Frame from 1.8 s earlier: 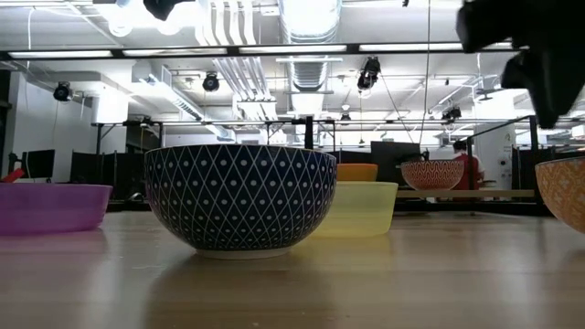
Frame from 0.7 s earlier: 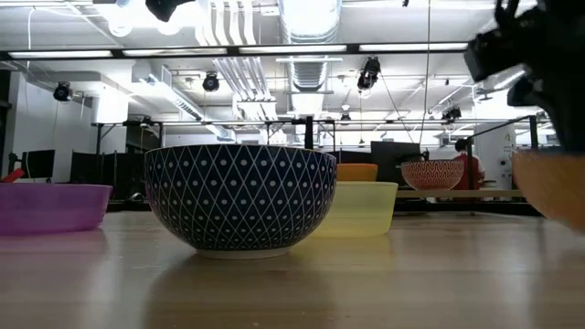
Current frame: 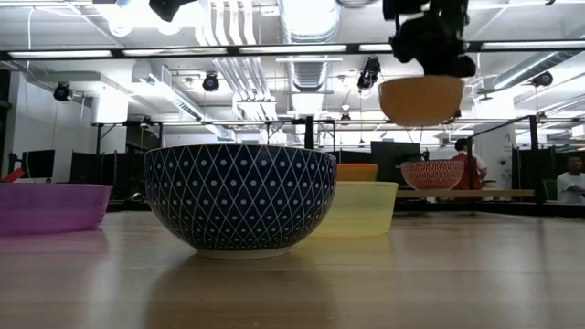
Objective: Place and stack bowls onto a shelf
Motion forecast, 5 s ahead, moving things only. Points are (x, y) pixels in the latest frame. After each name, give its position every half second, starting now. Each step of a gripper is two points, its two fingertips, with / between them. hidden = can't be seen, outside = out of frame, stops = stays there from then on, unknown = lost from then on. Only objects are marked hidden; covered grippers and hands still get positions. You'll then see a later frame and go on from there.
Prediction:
orange patterned ceramic bowl: (421, 101) (431, 134) (433, 157) (430, 164) stops
robot's right gripper: (433, 102)/(433, 102) (446, 130)/(446, 130) (442, 149)/(442, 149) (437, 157)/(439, 157) (428, 128)/(434, 129) (425, 131)/(425, 131) (440, 158)/(440, 158) (435, 151)/(435, 151) (404, 107)/(404, 107) (362, 93)/(362, 93) (345, 122)/(346, 123)

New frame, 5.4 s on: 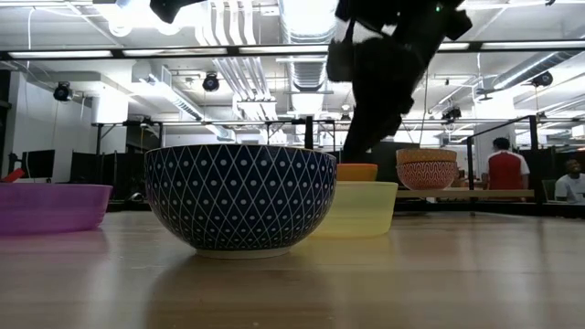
yellow plastic bowl: (346, 209) (352, 208) (355, 188) (346, 108) (346, 113) (349, 151) (350, 154) (351, 158) (351, 162) (350, 168) (349, 171)
robot's right gripper: (348, 152)/(349, 158) (349, 201)/(350, 202) (344, 175)/(344, 175) (355, 106)/(355, 106) (361, 109)/(361, 109) (363, 148)/(363, 148) (361, 152)/(362, 152) (361, 147)/(364, 147) (360, 131)/(361, 131) (365, 145)/(365, 145) (351, 118)/(351, 118)

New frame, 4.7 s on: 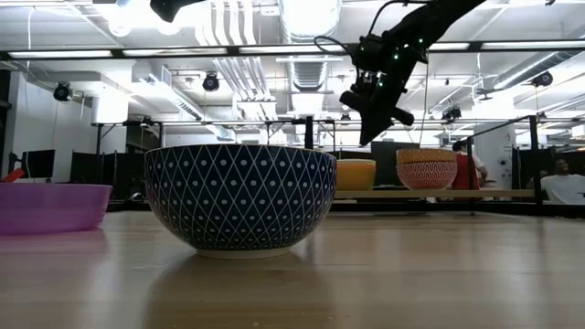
black-and-white patterned ceramic bowl: hidden hidden hidden hidden hidden hidden hidden (317, 67) (368, 56) (398, 77) (406, 95)
robot's left gripper: outside outside (283, 26)/(285, 21) (222, 132)/(222, 133) (236, 160)/(235, 164) (226, 198)/(220, 204) (221, 180)/(220, 180) (278, 88)/(278, 88) (383, 45)/(383, 45) (417, 73)/(417, 73) (416, 96)/(416, 96)
robot's right gripper: (364, 143)/(364, 143) (347, 95)/(347, 95) (372, 69)/(372, 69) (373, 67)/(373, 67) (383, 67)/(383, 67) (406, 54)/(406, 54) (422, 56)/(422, 56) (466, 5)/(466, 5) outside outside outside

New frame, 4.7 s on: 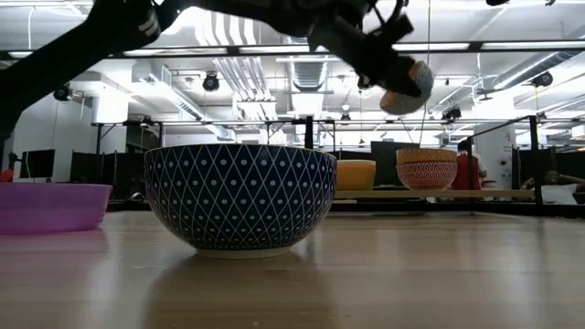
black-and-white patterned ceramic bowl: (406, 89) (405, 99) (405, 110) (405, 119) (404, 123) (404, 131) (408, 140) (416, 142) (422, 149) stops
robot's left gripper: (419, 88)/(420, 88) (418, 103)/(419, 103) (420, 115)/(420, 116) (418, 119)/(419, 120) (418, 123)/(418, 123) (418, 122)/(420, 124) (420, 120)/(422, 122) (422, 112)/(426, 114) (408, 104)/(411, 106) (375, 25)/(377, 23) outside
robot's right gripper: outside outside outside outside outside outside outside outside outside (439, 45)/(439, 45) (409, 113)/(409, 113)

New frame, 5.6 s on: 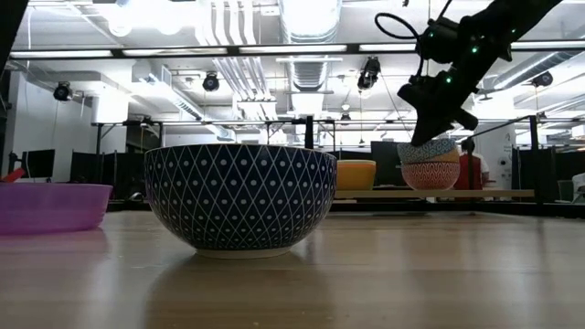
purple plastic bowl: (44, 208) (44, 208) (44, 208) (44, 208) (44, 208) (44, 208) (45, 208) (91, 193) (210, 118) (314, 60) (345, 74)
robot's left gripper: outside outside outside outside (158, 136)/(159, 136) (88, 168)/(93, 172) (87, 196)/(90, 199) (92, 197)/(92, 197) (210, 104)/(210, 104) (323, 40)/(323, 40) (342, 69)/(342, 69)
robot's right gripper: (414, 144)/(414, 144) (417, 141)/(417, 141) (416, 139)/(416, 139) (412, 103)/(412, 103) (415, 57)/(415, 57) (408, 59)/(408, 59) (406, 58)/(406, 58) (409, 53)/(409, 53) (421, 42)/(421, 42) (447, 26)/(447, 26) (459, 15)/(459, 16)

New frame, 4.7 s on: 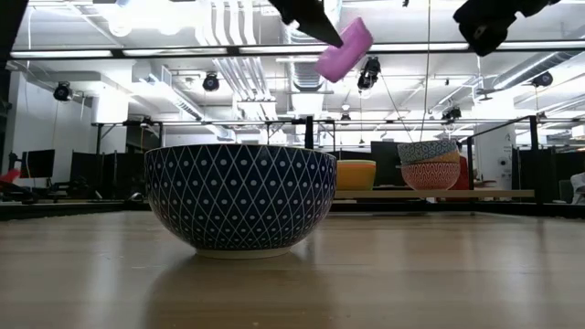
purple plastic bowl: (344, 50) (346, 90) (346, 108) (345, 125) (345, 141) (347, 149) (348, 154) (349, 163) stops
robot's left gripper: (339, 45)/(339, 45) (347, 86)/(347, 86) (345, 123)/(345, 123) (351, 132)/(351, 132) (348, 134)/(348, 134) (349, 133)/(350, 134) (352, 130)/(354, 131) (353, 141)/(355, 141) (359, 116)/(360, 117) (343, 96)/(343, 96) (287, 22)/(287, 21)
robot's right gripper: (456, 16)/(456, 16) (460, 16)/(460, 16) (461, 19)/(461, 19) (461, 20)/(461, 20) (461, 20)/(461, 20) (461, 20)/(461, 20) (461, 20)/(461, 20) (461, 20)/(461, 20) (461, 21)/(461, 21) (435, 23)/(435, 23) (395, 61)/(395, 61)

